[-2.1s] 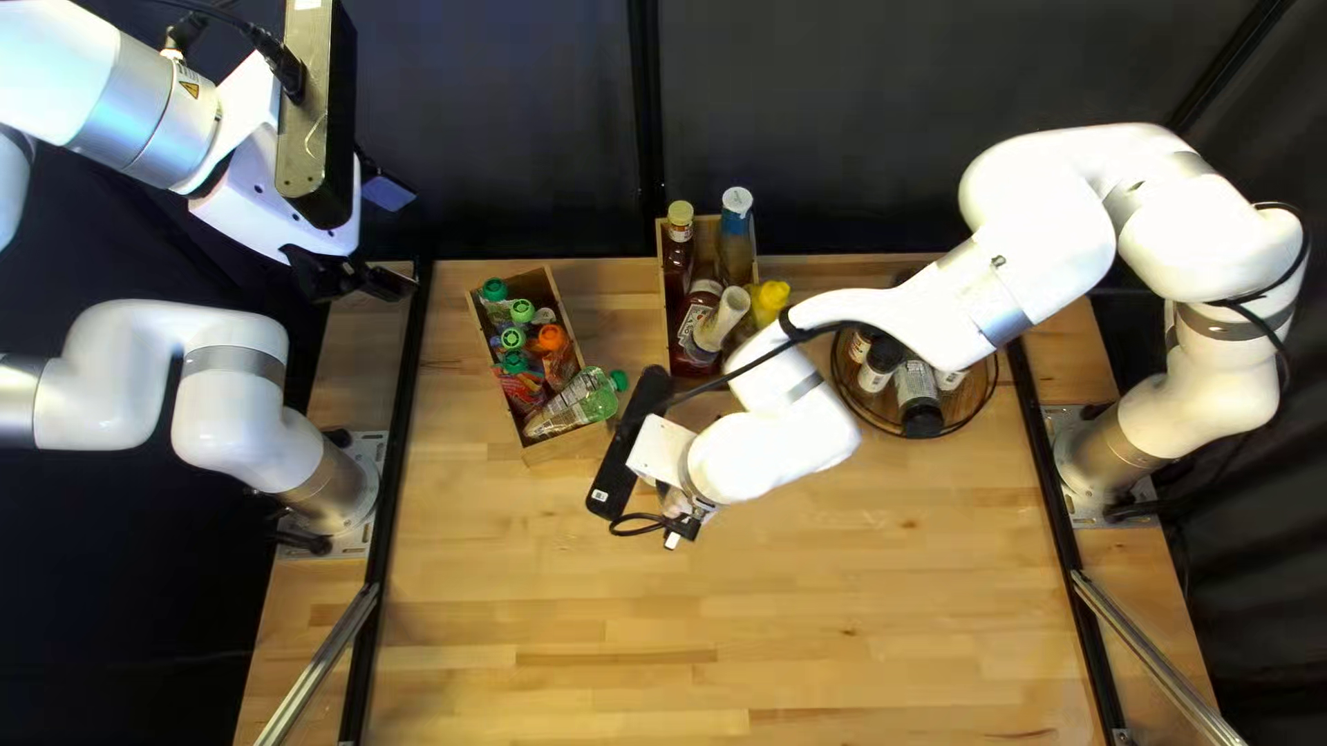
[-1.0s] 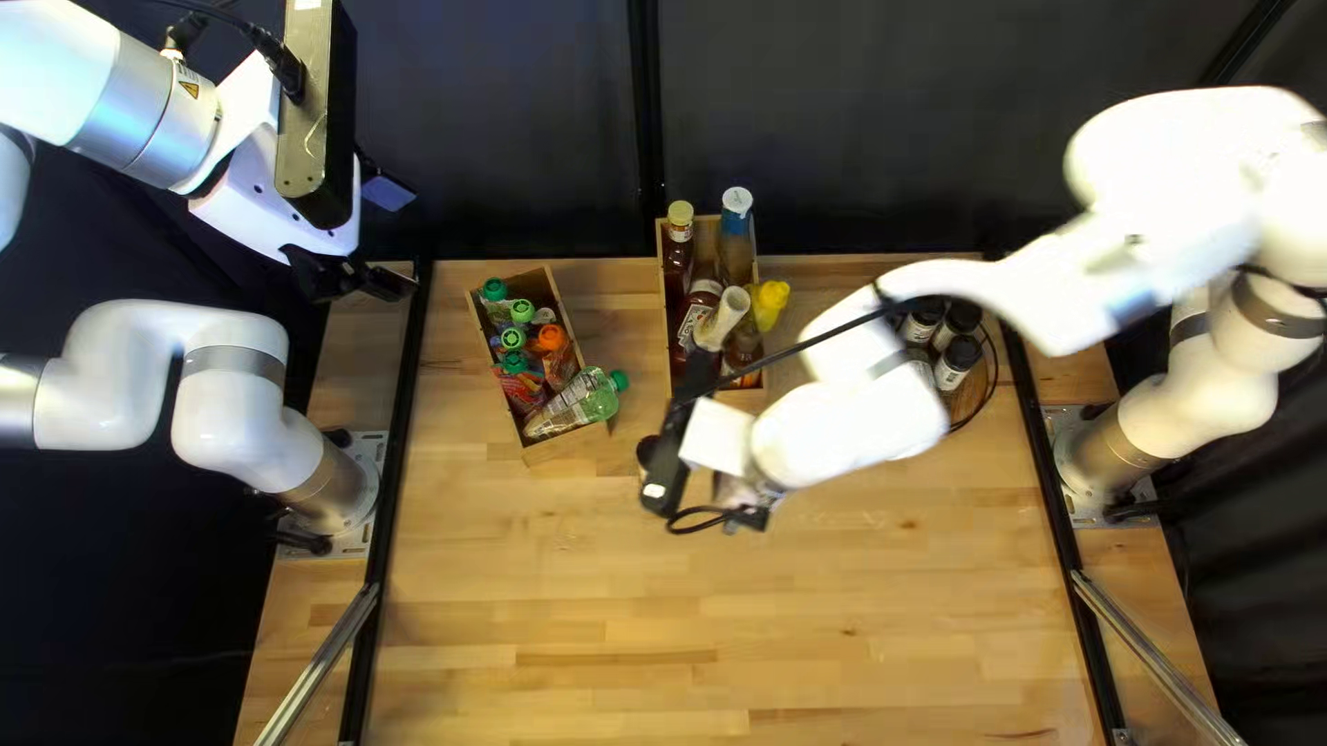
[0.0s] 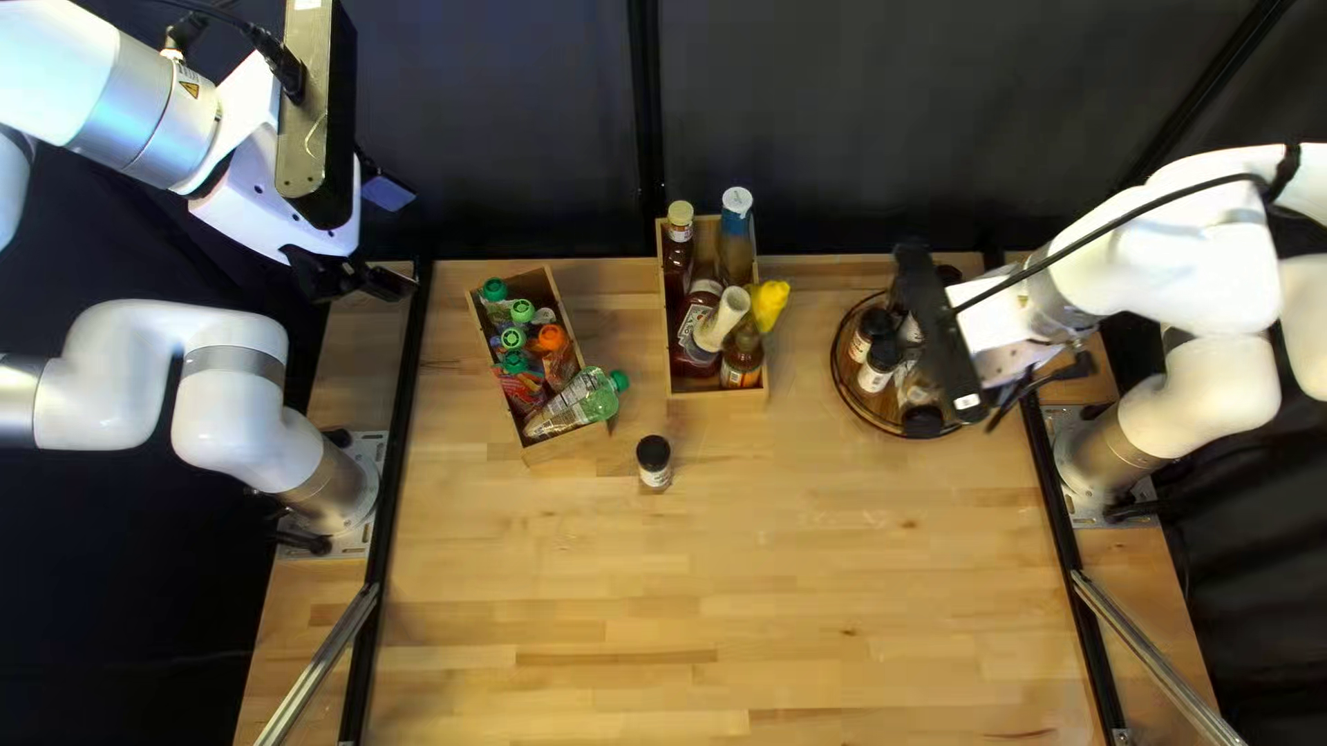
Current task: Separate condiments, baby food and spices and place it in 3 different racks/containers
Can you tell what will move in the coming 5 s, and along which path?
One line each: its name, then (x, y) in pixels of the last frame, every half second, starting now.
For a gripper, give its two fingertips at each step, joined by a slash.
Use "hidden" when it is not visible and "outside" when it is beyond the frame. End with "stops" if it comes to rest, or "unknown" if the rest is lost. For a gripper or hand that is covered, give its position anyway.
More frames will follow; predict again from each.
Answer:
robot's right gripper: (937, 360)/(937, 360) (988, 363)/(988, 363) (977, 374)/(977, 374) (947, 375)/(947, 375) (942, 382)/(942, 381) (949, 411)/(927, 357) (954, 419)/(929, 354) (890, 469)/(858, 398) (768, 489)/(738, 419) (699, 478)/(684, 412) (674, 478)/(664, 413)

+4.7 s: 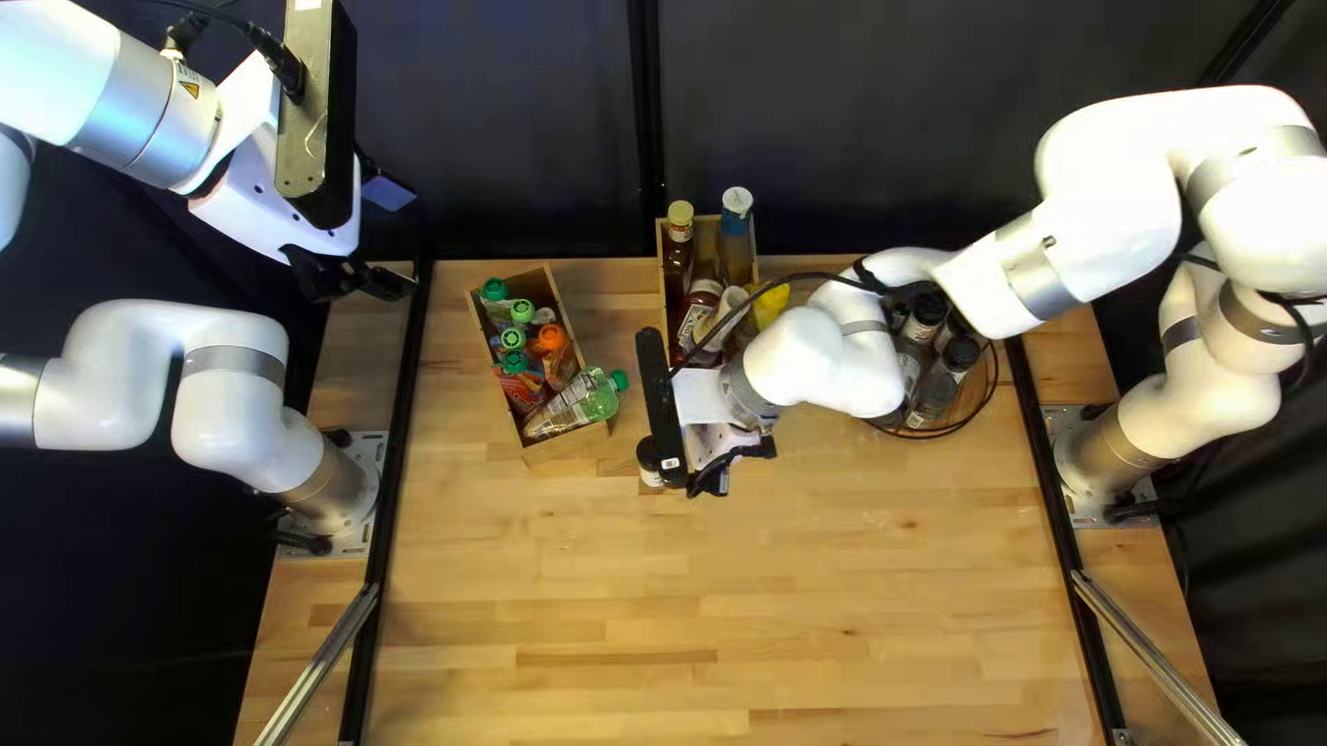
black-capped spice jar with white label: (655, 462) hidden hidden hidden (865, 435) (937, 413) (976, 394) (976, 382) (962, 386) (953, 398) (951, 398)
robot's right gripper: (687, 477)/(674, 413) (663, 468)/(656, 430) (661, 454)/(661, 454) (742, 450)/(742, 450) (880, 418)/(880, 418) (965, 401)/(965, 401) (995, 382)/(995, 382) (984, 361)/(984, 361) (969, 366)/(969, 366) (965, 394)/(976, 343) (969, 400)/(974, 336)

